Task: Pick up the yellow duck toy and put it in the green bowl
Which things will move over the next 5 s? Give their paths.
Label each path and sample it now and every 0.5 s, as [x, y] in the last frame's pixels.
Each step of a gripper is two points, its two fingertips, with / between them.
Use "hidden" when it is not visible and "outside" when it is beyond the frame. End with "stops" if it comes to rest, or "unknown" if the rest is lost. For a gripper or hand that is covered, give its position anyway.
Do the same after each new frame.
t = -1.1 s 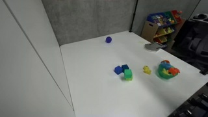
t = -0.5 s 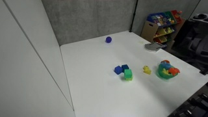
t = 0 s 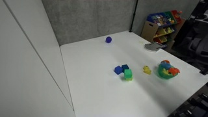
yellow duck toy: [147, 70] [147, 70] [147, 70] [147, 70] [147, 70] [147, 70] [147, 70] [147, 70] [148, 68] [150, 65] [151, 62]
gripper: [200, 18]/[191, 23] [178, 33]/[171, 38] [167, 49]/[159, 52] [165, 54]/[157, 57] [163, 58]/[154, 60] [158, 62]/[150, 63] [154, 66]/[146, 67] [151, 69]/[143, 70] [149, 70]/[144, 71] [148, 68]/[145, 69] [151, 63]/[149, 64]

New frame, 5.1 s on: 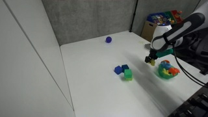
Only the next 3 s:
yellow duck toy: [151, 62] [161, 64] [167, 68] [167, 70] stops
gripper: [152, 63]/[150, 64] [161, 65]/[159, 66] [167, 69]/[165, 70] [169, 69]/[165, 70] [170, 63]/[162, 67] [169, 57]/[160, 59] [169, 49]/[160, 52]

